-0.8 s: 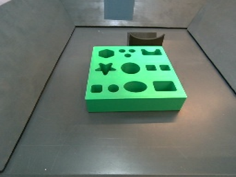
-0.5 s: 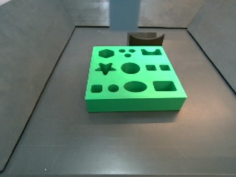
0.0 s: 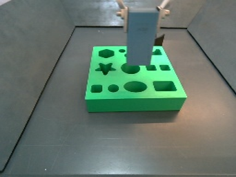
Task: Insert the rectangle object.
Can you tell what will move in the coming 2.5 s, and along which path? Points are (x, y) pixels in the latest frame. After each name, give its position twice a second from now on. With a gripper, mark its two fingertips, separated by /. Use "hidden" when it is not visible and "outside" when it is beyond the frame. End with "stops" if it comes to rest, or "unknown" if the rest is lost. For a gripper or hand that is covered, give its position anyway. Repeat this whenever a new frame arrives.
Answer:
blue rectangular block: (141, 37) (149, 50) (157, 57) (165, 63) (170, 67) (171, 68)
robot gripper: (126, 32)/(158, 32) (135, 47)/(165, 47) (143, 54)/(173, 53) (152, 60)/(182, 59) (157, 65)/(187, 63) (157, 66)/(187, 64)

